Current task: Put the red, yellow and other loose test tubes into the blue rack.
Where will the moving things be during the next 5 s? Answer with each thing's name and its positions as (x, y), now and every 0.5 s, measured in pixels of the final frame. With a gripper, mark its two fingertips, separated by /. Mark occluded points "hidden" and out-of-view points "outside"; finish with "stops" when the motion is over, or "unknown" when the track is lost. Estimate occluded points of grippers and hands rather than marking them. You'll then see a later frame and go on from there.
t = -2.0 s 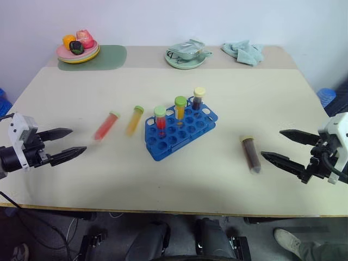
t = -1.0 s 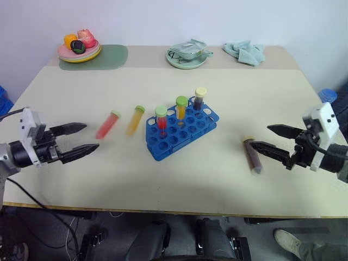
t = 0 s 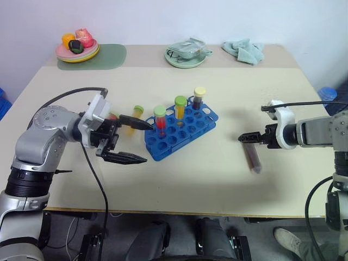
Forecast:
brown test tube with cream cap: (251, 154) (251, 154) (253, 156) (215, 102) (194, 103) (197, 101) (200, 102) (201, 108) (200, 111) stops
yellow test tube with green cap: (134, 121) (134, 121) (135, 121) (132, 122) (123, 123) (123, 123) (123, 123) (123, 123) (125, 122) stops
red test tube with light green cap: (107, 126) (107, 126) (108, 126) (104, 127) (95, 129) (95, 129) (95, 129) (95, 129) (97, 128) stops
blue test tube rack: (179, 129) (179, 129) (179, 129) (176, 129) (169, 128) (168, 128) (168, 128) (167, 128) (170, 128) stops
left gripper: (154, 129)/(147, 160) (157, 134)/(148, 166) (158, 138)/(149, 171) (143, 127)/(145, 158) (133, 123)/(136, 153) (126, 123)/(130, 153) (128, 122)/(132, 152) (128, 121)/(133, 151) (119, 90)/(131, 108) (122, 85)/(124, 89) (131, 98)/(134, 102)
right gripper: (243, 136)/(238, 139) (239, 141)/(235, 145) (245, 142)/(240, 148) (222, 87)/(207, 92) (200, 91)/(188, 95) (206, 90)/(192, 92) (208, 92)/(195, 95) (211, 89)/(194, 97) (215, 88)/(196, 103) (204, 101)/(197, 126) (192, 99)/(186, 125)

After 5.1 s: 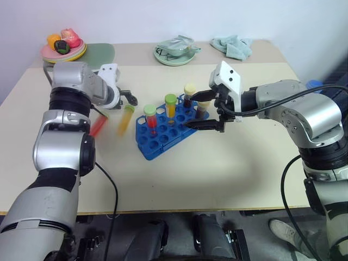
yellow test tube with green cap: (126, 121) (124, 121) (123, 121) (120, 116) (127, 84) (150, 57) (176, 86) (179, 98) (181, 105) (185, 110) (187, 111)
left gripper: (132, 101)/(136, 104) (132, 104)/(136, 108) (128, 106)/(132, 112) (123, 105)/(126, 110) (128, 74)/(134, 78) (147, 48)/(156, 52) (174, 75)/(183, 83) (177, 89)/(186, 96) (179, 97)/(187, 103) (183, 102)/(191, 109) (185, 103)/(193, 110)
right gripper: (189, 98)/(183, 125) (188, 96)/(182, 121) (187, 93)/(181, 118) (187, 92)/(180, 117) (196, 98)/(186, 121) (212, 108)/(198, 128) (217, 114)/(200, 133) (220, 116)/(201, 134) (223, 117)/(204, 134) (226, 117)/(205, 133) (228, 117)/(207, 133)

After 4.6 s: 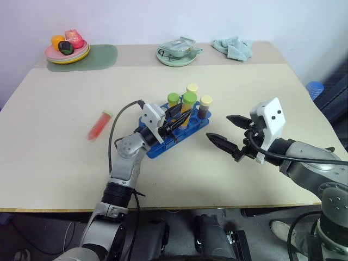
yellow test tube with green cap: (186, 110) (188, 111) (187, 111) (183, 113) (185, 114) (184, 114) (183, 113) (186, 113) (190, 114) stops
left gripper: (184, 103)/(192, 109) (186, 103)/(193, 110) (185, 104)/(193, 110) (181, 106)/(189, 112) (183, 107)/(191, 113) (181, 106)/(189, 112) (181, 106)/(189, 111) (184, 106)/(192, 112) (188, 106)/(196, 113) stops
right gripper: (226, 117)/(206, 133) (229, 117)/(208, 133) (231, 116)/(210, 132) (233, 114)/(211, 130) (234, 115)/(212, 130) (234, 119)/(212, 134) (231, 124)/(209, 140) stops

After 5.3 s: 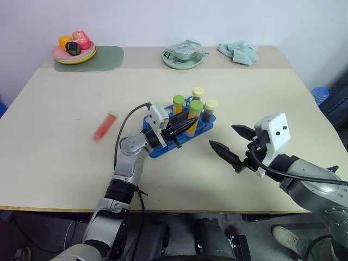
right gripper: (231, 126)/(209, 141) (232, 126)/(209, 140) (233, 126)/(211, 140) (233, 126)/(211, 140) (234, 126)/(211, 140) (234, 126)/(211, 140) (233, 126)/(211, 140) (233, 129)/(210, 143) (233, 132)/(211, 147) (238, 136)/(216, 151) (239, 135)/(217, 150)

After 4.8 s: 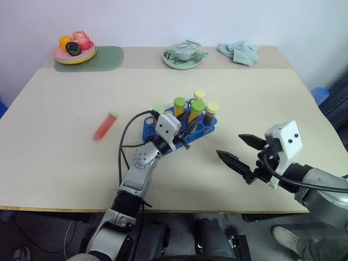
brown test tube with cream cap: (210, 115) (213, 116) (214, 116) (216, 118) (216, 120) (217, 120) (214, 119) (213, 118) (213, 118) (213, 116) (209, 116)
yellow test tube with green cap: (195, 116) (197, 118) (197, 119) (196, 125) (195, 129) (196, 129) (193, 128) (192, 128) (191, 127) (191, 126) (188, 125)
red test tube with light green cap: (104, 127) (108, 126) (109, 126) (109, 126) (109, 126) (109, 126) (106, 126) (104, 126) (102, 126) (104, 125) (108, 118)
left gripper: (192, 110)/(201, 116) (193, 113)/(203, 119) (193, 114)/(202, 121) (191, 120)/(200, 127) (188, 121)/(201, 142) (147, 125)/(158, 146) (88, 137)/(101, 151) (97, 126)/(105, 135) (105, 117)/(109, 124) (109, 117)/(114, 126) (114, 110)/(119, 116)
right gripper: (238, 135)/(216, 150) (240, 135)/(219, 151) (241, 134)/(220, 150) (241, 133)/(220, 149) (241, 132)/(220, 148) (229, 125)/(211, 141) (224, 126)/(208, 142) (224, 122)/(210, 142) (223, 119)/(211, 143) (221, 120)/(208, 144) (221, 120)/(207, 143)

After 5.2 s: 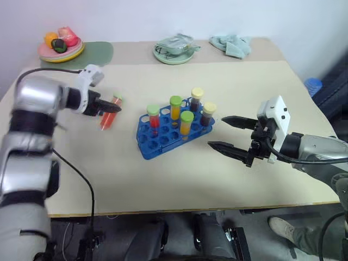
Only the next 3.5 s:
red test tube with light green cap: (110, 113) (141, 116) (158, 119) (171, 128) (175, 126) (173, 127) (171, 130) (168, 133)
left gripper: (117, 105)/(121, 110) (144, 106)/(149, 116) (161, 108)/(166, 119) (173, 118)/(178, 129) (177, 116)/(183, 128) (170, 118)/(177, 130) (159, 123)/(168, 138) (148, 129)/(158, 146)
right gripper: (221, 119)/(207, 142) (224, 122)/(209, 144) (233, 124)/(216, 144) (234, 127)/(215, 147) (234, 127)/(215, 147) (235, 130)/(216, 149) (236, 135)/(218, 154) (237, 140)/(219, 159)

